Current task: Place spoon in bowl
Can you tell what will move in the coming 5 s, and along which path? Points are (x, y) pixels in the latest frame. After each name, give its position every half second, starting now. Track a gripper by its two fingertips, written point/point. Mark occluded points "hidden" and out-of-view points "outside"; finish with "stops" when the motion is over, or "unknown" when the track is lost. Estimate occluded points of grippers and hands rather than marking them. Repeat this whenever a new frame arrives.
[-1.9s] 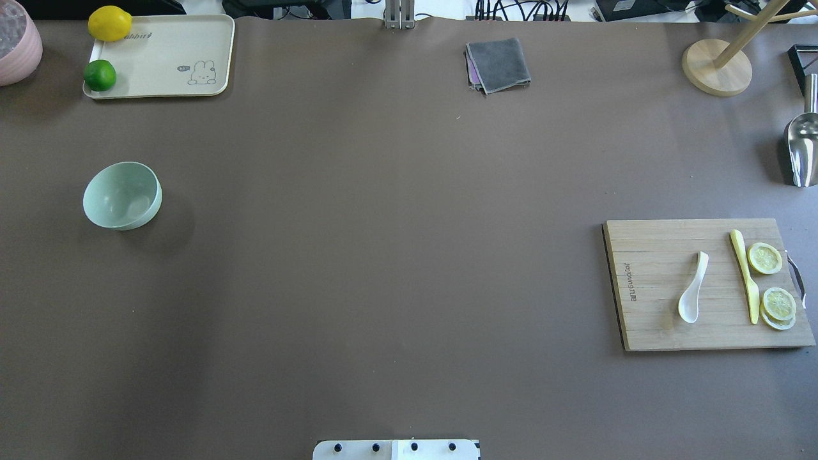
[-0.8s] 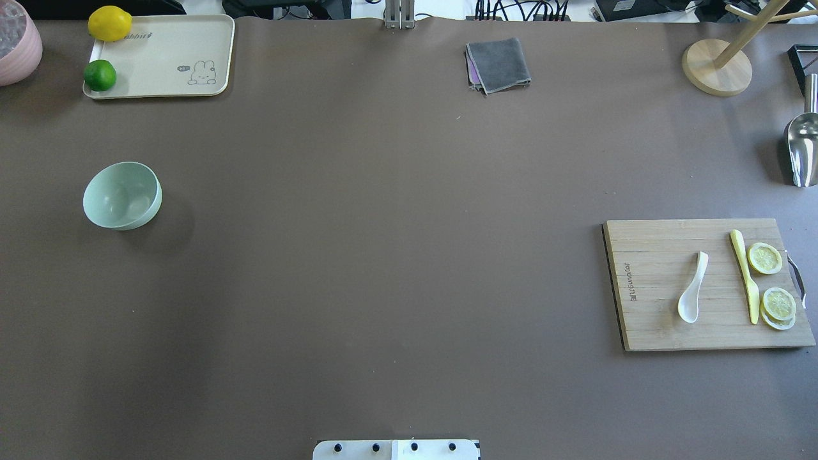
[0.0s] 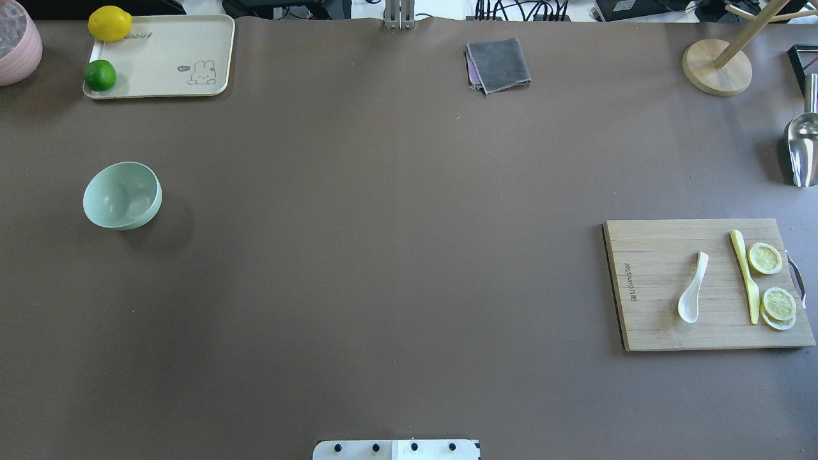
mint green bowl: (123, 195) (123, 195) (123, 195) (123, 195) (141, 184) (209, 176) (316, 196) (400, 223) (402, 229) stops
robot's left gripper: outside outside (51, 173)/(86, 184) (85, 189)/(115, 198) (122, 183)/(124, 184) (210, 174)/(212, 174) (332, 205)/(334, 205) (363, 220)/(374, 220) (328, 203)/(367, 204) (178, 152)/(220, 159) (8, 126)/(44, 143)
robot's right gripper: outside (810, 181)/outside (764, 188)/outside (762, 188)/(816, 192) (762, 188)/(816, 192) (762, 189)/(817, 192) (763, 190)/(817, 194) (763, 190)/(817, 194) (758, 193)/(813, 196) (749, 203)/(802, 207) (719, 229)/(769, 243)

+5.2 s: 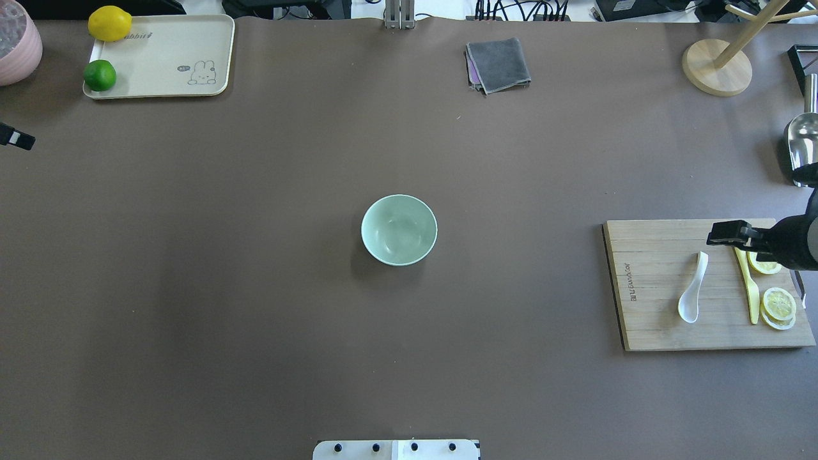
white ceramic spoon: (693, 290) (692, 290) (691, 289) (645, 277) (560, 255) (474, 233) (426, 224) (418, 228) stops
robot's left gripper: outside/(26, 146) outside/(21, 148) outside/(21, 149) outside/(21, 149) outside/(23, 150) outside/(24, 151) outside/(24, 152) outside/(24, 152) outside outside outside
robot's right gripper: (702, 246)/(748, 261) (680, 266)/(719, 281) (689, 271)/(699, 275) (665, 259)/(673, 263) (569, 222)/(576, 227) (461, 204)/(468, 210) (426, 204)/(435, 212) (415, 185)/(453, 212) (501, 159)/(554, 174) (651, 141)/(710, 138) (809, 164)/outside

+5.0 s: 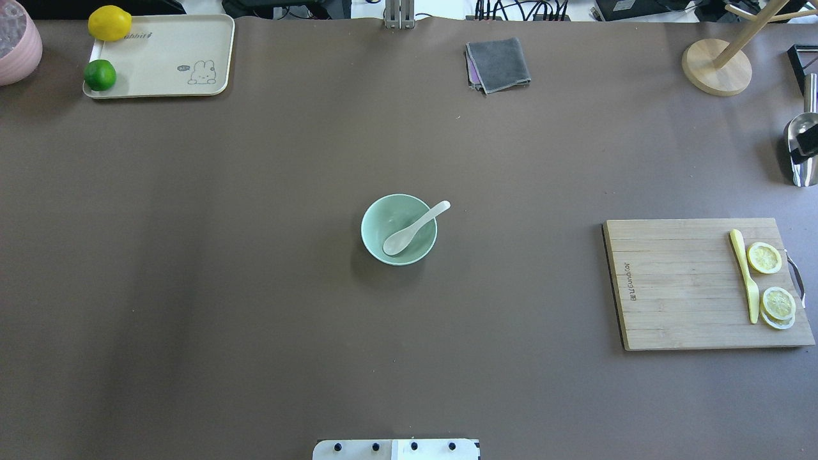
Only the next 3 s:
robot's right gripper: (795, 160)/outside outside outside stops

